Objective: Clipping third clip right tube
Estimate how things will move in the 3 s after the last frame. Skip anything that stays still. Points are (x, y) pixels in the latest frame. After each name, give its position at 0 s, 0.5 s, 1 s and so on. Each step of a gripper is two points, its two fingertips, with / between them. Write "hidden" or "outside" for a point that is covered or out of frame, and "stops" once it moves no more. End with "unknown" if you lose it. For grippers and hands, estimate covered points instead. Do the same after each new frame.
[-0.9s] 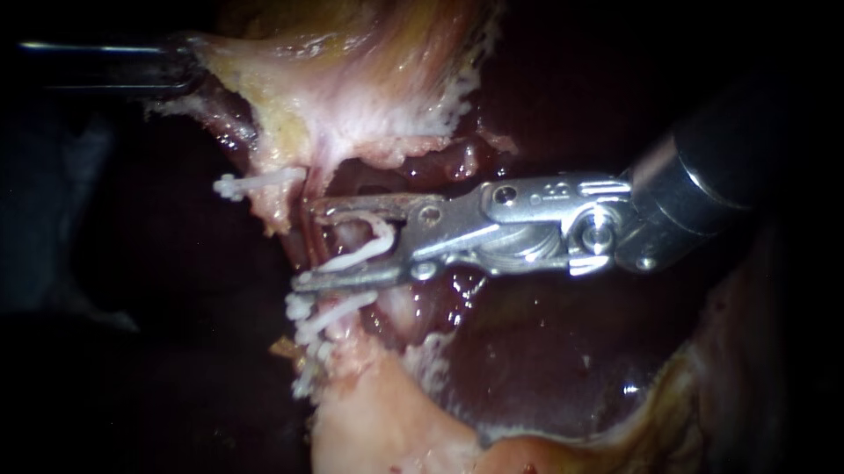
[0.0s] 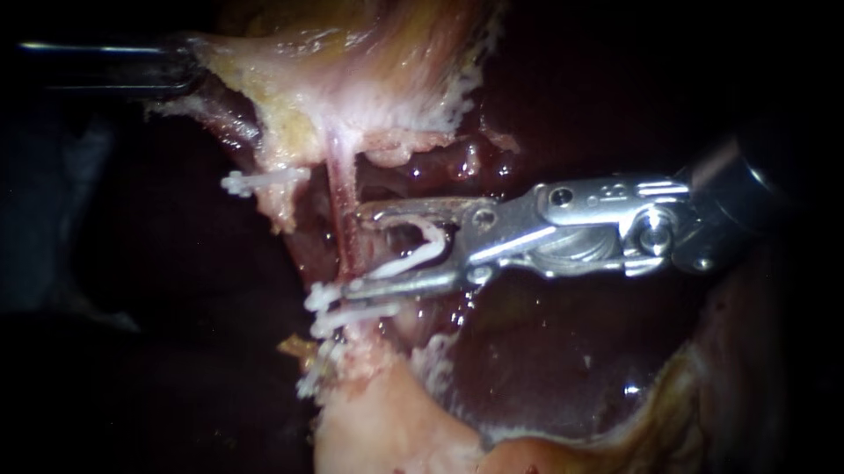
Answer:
white surgical clip: (406, 249) (389, 237) (372, 225) (357, 216) (347, 219) (337, 222) (330, 224)
right gripper: (360, 211)/(343, 292) (343, 200)/(325, 279) (325, 189)/(308, 266) (308, 182)/(291, 256) (293, 191)/(277, 261) (277, 201)/(262, 265) (265, 208)/(251, 269)

